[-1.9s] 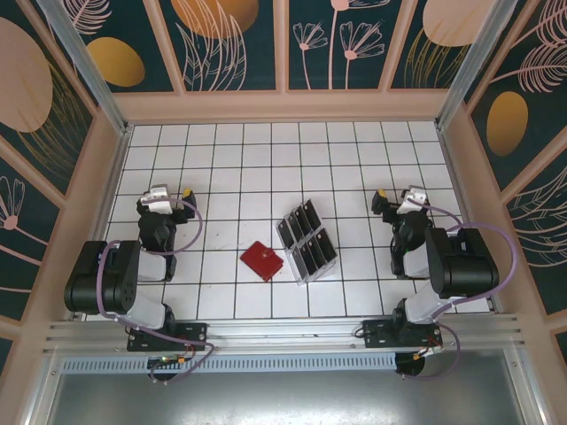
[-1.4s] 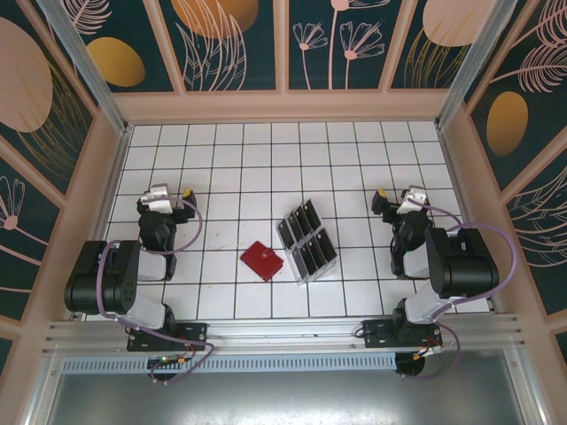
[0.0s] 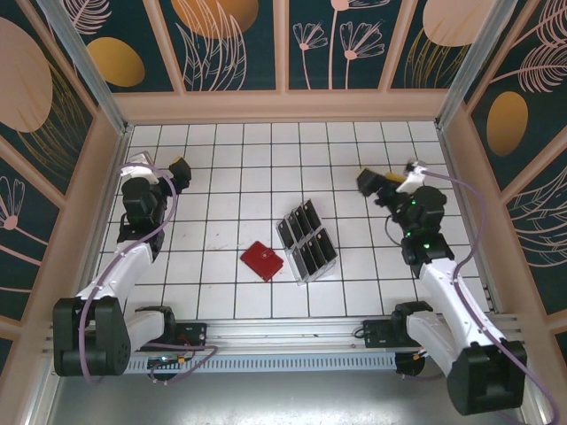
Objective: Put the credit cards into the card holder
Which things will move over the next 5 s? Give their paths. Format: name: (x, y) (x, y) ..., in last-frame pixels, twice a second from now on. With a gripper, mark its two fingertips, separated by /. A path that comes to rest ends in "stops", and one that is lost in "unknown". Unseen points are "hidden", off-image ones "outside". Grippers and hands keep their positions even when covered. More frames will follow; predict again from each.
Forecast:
clear stand with black cards: (307, 242) (307, 242) (307, 242) (305, 237) (302, 226) (299, 214) (298, 207) (300, 207) (305, 207) stops
robot's left gripper: (149, 169)/(178, 159) (172, 174)/(198, 163) (187, 172)/(213, 162) (191, 171)/(216, 161) (201, 171)/(227, 162) (224, 173)/(249, 164) (232, 174)/(258, 165) (253, 174)/(279, 167) (272, 168)/(298, 163) (273, 159)/(300, 156) (229, 158)/(256, 150)
robot's right gripper: (364, 168)/(387, 174) (317, 247)/(343, 248) (304, 292)/(331, 291) (293, 268)/(318, 272) (299, 236)/(321, 244) (299, 223)/(320, 230) (300, 230)/(321, 237) (298, 228)/(318, 237) (302, 226)/(322, 237) (318, 223)/(340, 235) (328, 221)/(346, 227)

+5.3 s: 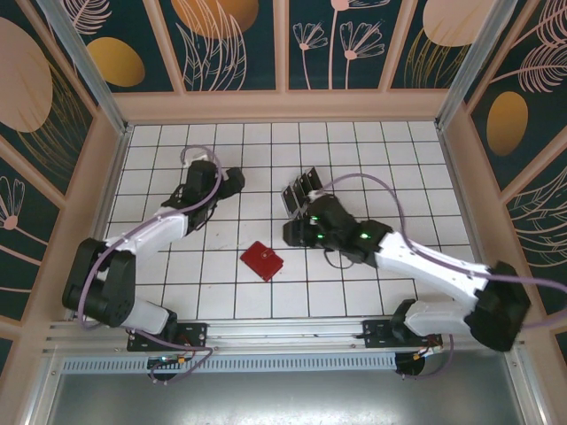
red card holder wallet: (261, 260) (261, 260) (261, 260) (261, 260) (262, 260) (265, 256) (266, 248) (260, 238) (255, 227) (249, 219) (247, 218)
robot's left gripper: (209, 184)/(236, 174) (177, 199)/(201, 181) (177, 206)/(199, 188) (178, 206)/(200, 188) (178, 207)/(200, 188) (179, 206)/(201, 188) (186, 206)/(207, 189) (203, 217)/(221, 201) (223, 213)/(237, 200) (228, 211)/(240, 199) (237, 209)/(242, 203)
robot's right gripper: (288, 231)/(309, 229) (267, 251)/(282, 243) (260, 253)/(273, 243) (259, 257)/(272, 247) (263, 258)/(274, 250) (268, 252)/(272, 250) (270, 244)/(270, 244) (270, 226)/(270, 226) (263, 222)/(263, 222) (255, 217)/(255, 217) (252, 216)/(252, 216)

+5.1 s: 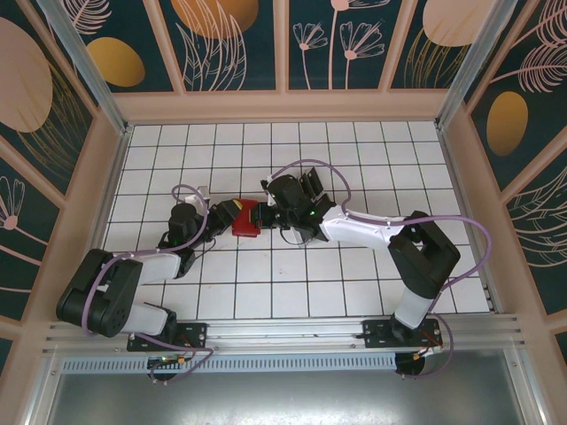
red card holder wallet: (246, 218) (246, 218) (245, 218) (245, 218) (244, 219) (248, 225) (253, 233) (251, 234) (253, 236) stops
robot's left gripper: (238, 207)/(241, 204) (240, 206)/(240, 205) (237, 205)/(238, 205) (237, 205)/(237, 205) (237, 205)/(237, 204) (225, 218)/(237, 209) (223, 223)/(238, 214) (226, 218)/(241, 209) (225, 224)/(237, 217) (222, 226)/(236, 217) (226, 217)/(242, 208)
robot's right gripper: (252, 216)/(252, 216) (263, 219)/(263, 219) (265, 220)/(272, 221) (258, 219)/(271, 219) (257, 217)/(264, 217) (264, 222)/(264, 222) (260, 222)/(260, 222) (259, 222)/(259, 222) (261, 224)/(261, 224) (269, 232)/(269, 232) (264, 225)/(264, 225)

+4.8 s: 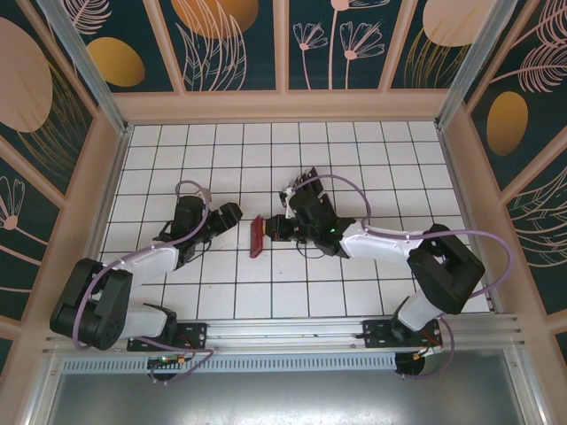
red card holder wallet: (257, 236) (253, 240) (250, 243) (248, 246) (251, 246) stops
robot's left gripper: (224, 219)/(239, 210) (232, 217)/(246, 209) (225, 229)/(235, 224) (219, 234)/(233, 229) (214, 228)/(231, 222) (214, 228)/(231, 223) (208, 238)/(225, 235) (218, 230)/(235, 228) (221, 217)/(239, 215) (226, 225)/(245, 225) (218, 242)/(232, 242)
robot's right gripper: (266, 227)/(266, 227) (264, 225)/(264, 225) (270, 232)/(270, 232) (279, 246)/(285, 246) (270, 233)/(278, 233) (262, 243)/(269, 244) (267, 245)/(273, 246) (276, 246)/(281, 247) (277, 242)/(283, 243) (272, 232)/(278, 233) (269, 242)/(275, 243)

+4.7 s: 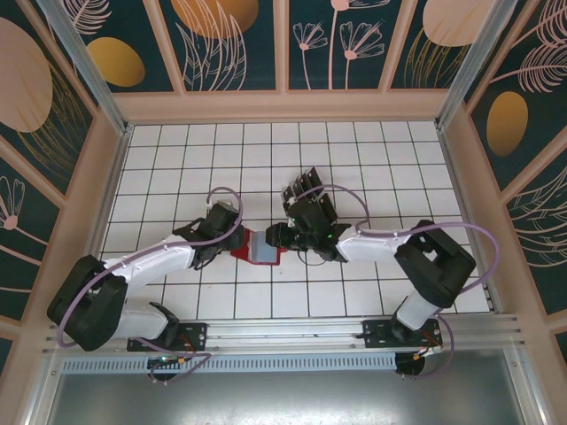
robot's left gripper: (221, 232)/(238, 232) (219, 243)/(233, 242) (220, 241)/(234, 241) (221, 241)/(234, 241) (221, 241)/(234, 241) (222, 240)/(236, 240) (222, 236)/(239, 235) (220, 235)/(238, 234) (220, 236)/(238, 235) (219, 236)/(237, 235) (219, 241)/(236, 241)
robot's right gripper: (267, 236)/(274, 237) (269, 243)/(276, 244) (268, 239)/(276, 240) (264, 236)/(272, 237) (264, 241)/(273, 241) (258, 239)/(267, 240) (254, 236)/(263, 238) (253, 237)/(261, 239) (259, 232)/(268, 234) (263, 238)/(271, 239) (254, 237)/(263, 238)

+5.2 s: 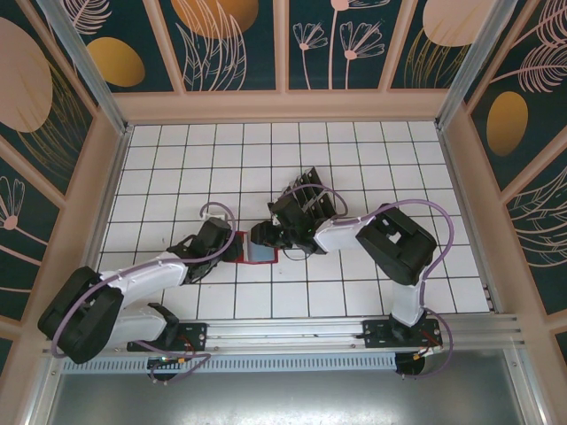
robot's left gripper: (219, 242)/(236, 241) (222, 242)/(233, 241) (223, 246)/(231, 245) (220, 243)/(235, 242) (224, 247)/(239, 245) (229, 250)/(244, 249) (230, 246)/(241, 246) (231, 244)/(241, 244) (230, 245)/(243, 245) (230, 246)/(245, 246) (230, 247)/(247, 247)
robot's right gripper: (253, 236)/(262, 238) (251, 237)/(260, 239) (246, 237)/(254, 239) (244, 237)/(253, 239) (244, 236)/(253, 239) (244, 236)/(253, 239) (244, 236)/(253, 239) (249, 224)/(258, 228) (255, 231)/(264, 234) (246, 235)/(255, 238) (243, 235)/(253, 238)

